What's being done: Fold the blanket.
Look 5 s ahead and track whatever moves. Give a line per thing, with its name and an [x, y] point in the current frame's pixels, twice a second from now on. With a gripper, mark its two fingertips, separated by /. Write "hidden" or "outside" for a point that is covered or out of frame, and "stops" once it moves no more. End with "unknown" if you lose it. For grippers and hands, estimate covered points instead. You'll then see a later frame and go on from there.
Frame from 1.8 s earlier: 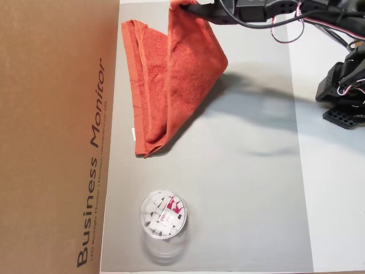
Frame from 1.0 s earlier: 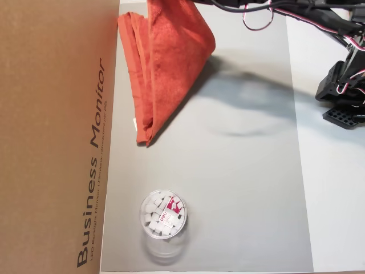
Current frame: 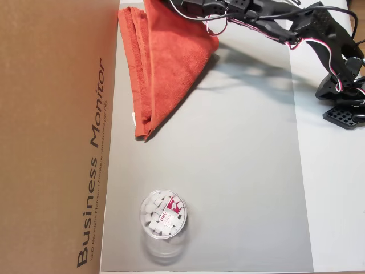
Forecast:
orange-red towel: [163, 58] [163, 58] [163, 58] [163, 58] [163, 58] [163, 58] [163, 58] [163, 58] [162, 55] [160, 50] [159, 47]
gripper: outside outside outside outside outside [179, 17]/[186, 12] [184, 28]/[190, 22] [186, 28]/[188, 27] [183, 22]/[184, 22] outside outside

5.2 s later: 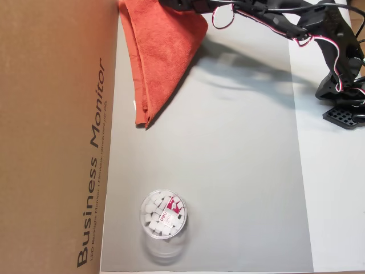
gripper: outside [160, 3]/[160, 2] [157, 2]/outside outside outside [146, 9]/[146, 9] [151, 40]/[151, 40] [148, 45]/[148, 45] [151, 52]/[151, 52] [165, 62]/[165, 62] [170, 64]/[170, 64]

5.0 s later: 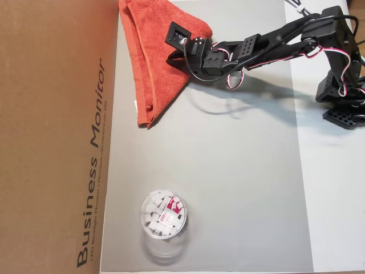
gripper: [170, 64]/[170, 64] [178, 65]/[178, 65] [190, 68]/[190, 68] [207, 74]/[207, 74] [213, 68]/[213, 68] [228, 67]/[228, 67] [240, 68]/[240, 68] [254, 89]/[254, 89] [259, 100]/[259, 100] [262, 105]/[262, 105] [275, 108]/[275, 108]

